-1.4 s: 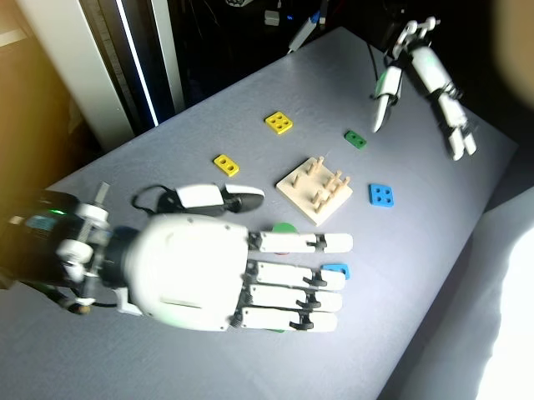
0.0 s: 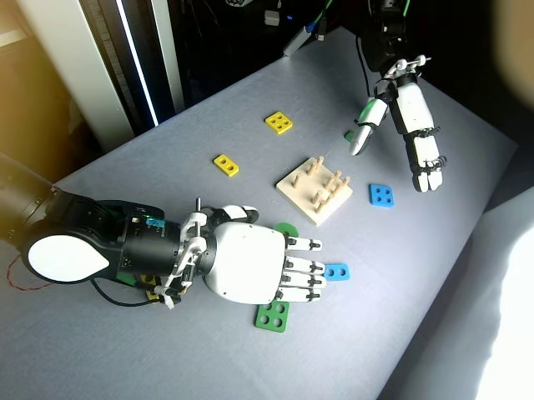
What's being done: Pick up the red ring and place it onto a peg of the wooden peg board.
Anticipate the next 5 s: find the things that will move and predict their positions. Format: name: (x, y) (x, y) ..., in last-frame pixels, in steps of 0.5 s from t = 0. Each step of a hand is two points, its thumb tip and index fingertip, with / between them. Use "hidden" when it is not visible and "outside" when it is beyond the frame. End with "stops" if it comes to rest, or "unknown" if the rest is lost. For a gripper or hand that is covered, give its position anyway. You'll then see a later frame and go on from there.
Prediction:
green ring: (285, 233) (285, 233) (285, 233) (285, 233) (285, 233) (285, 233) (287, 216) (291, 190) hidden hidden hidden
left robot hand: (257, 214)/(321, 245) (265, 210)/(326, 243) (265, 222)/(322, 252) (268, 226)/(317, 253) (273, 228)/(311, 247) (274, 228)/(309, 245) (276, 213)/(311, 228) (281, 189)/(316, 201) (286, 171)/(318, 176) (291, 159)/(321, 162) (294, 158)/(323, 160)

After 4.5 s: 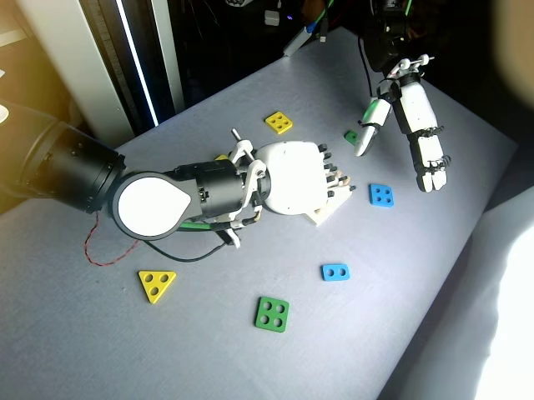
wooden peg board: (315, 190) (315, 190) (315, 190) (315, 191) (315, 191) (316, 191) (316, 191) (320, 192) (323, 193) stops
left robot hand: (292, 158)/(321, 161) (295, 157)/(324, 160) (295, 160)/(325, 162) (297, 162)/(325, 165) (299, 162)/(327, 164) (298, 163)/(325, 165) (298, 163)/(325, 165) (293, 162)/(337, 163) (287, 161)/(348, 161) (275, 154)/(362, 171) (262, 146)/(375, 187)
right robot hand: (357, 156)/(427, 191) (358, 156)/(429, 192) (358, 157)/(430, 192) (358, 157)/(431, 192) (358, 157)/(428, 193) (359, 157)/(429, 193) (359, 157)/(429, 193) (358, 156)/(429, 192) (358, 156)/(429, 192) (365, 137)/(446, 167) (375, 112)/(469, 135)

